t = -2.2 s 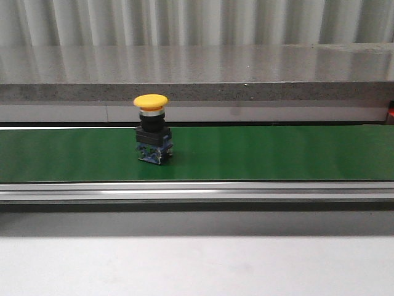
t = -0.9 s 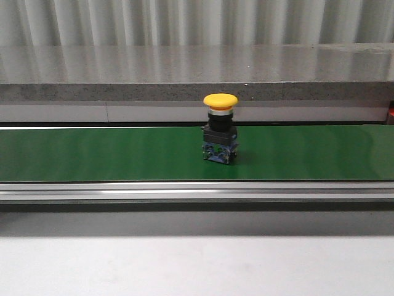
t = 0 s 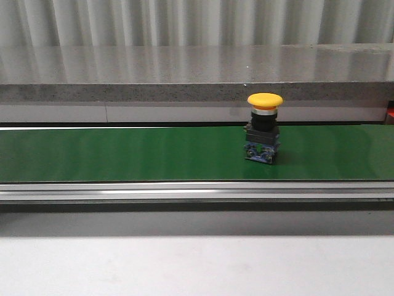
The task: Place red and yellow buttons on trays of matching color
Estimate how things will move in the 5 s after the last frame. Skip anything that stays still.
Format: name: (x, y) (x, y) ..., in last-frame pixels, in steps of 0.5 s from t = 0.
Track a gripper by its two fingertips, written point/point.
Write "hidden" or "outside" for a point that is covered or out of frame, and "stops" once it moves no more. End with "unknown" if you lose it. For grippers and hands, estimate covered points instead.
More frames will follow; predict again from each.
yellow push button: (263, 128) (286, 128) (315, 128) (340, 127) (352, 126) hidden hidden hidden hidden hidden hidden
black robot gripper: outside outside (362, 102)/(393, 94) (336, 113)/(369, 105) (337, 120)/(363, 112) outside outside outside outside outside outside

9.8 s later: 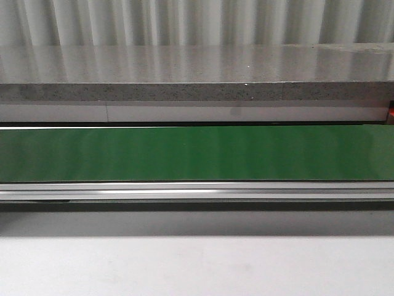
red push button: hidden hidden hidden hidden hidden hidden (2, 127) (22, 126) (41, 126) (63, 125) (90, 125)

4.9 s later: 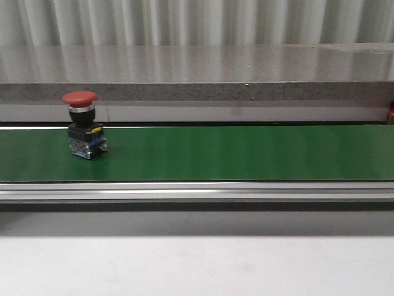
red push button: (85, 125) (111, 125) (134, 125) (158, 125) (182, 125) (207, 124) (231, 124) (255, 124) (278, 123) (302, 123) (326, 123)
yellow push button: hidden hidden hidden hidden hidden hidden (1, 134) (9, 126) (30, 126) (52, 126) (76, 126)

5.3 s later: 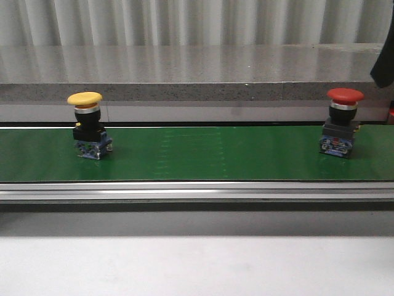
red push button: (340, 123) (366, 122) (390, 81) hidden hidden hidden hidden hidden hidden hidden hidden
yellow push button: (90, 126) (114, 125) (136, 125) (159, 125) (184, 125) (207, 125) (230, 124) (254, 124) (279, 124) (305, 123) (333, 123)
black robot gripper: (379, 84)/(393, 81) (339, 114)/(390, 113) (372, 73)/(393, 72) outside outside outside outside outside outside (373, 97)/(393, 91) (329, 116)/(371, 106)

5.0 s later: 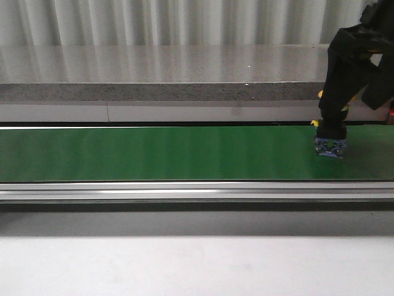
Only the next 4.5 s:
yellow push button: (333, 123) (352, 124) hidden hidden hidden hidden hidden hidden hidden hidden
black robot gripper: (329, 116)/(371, 106) (337, 121)/(363, 115) outside outside outside outside outside outside outside outside

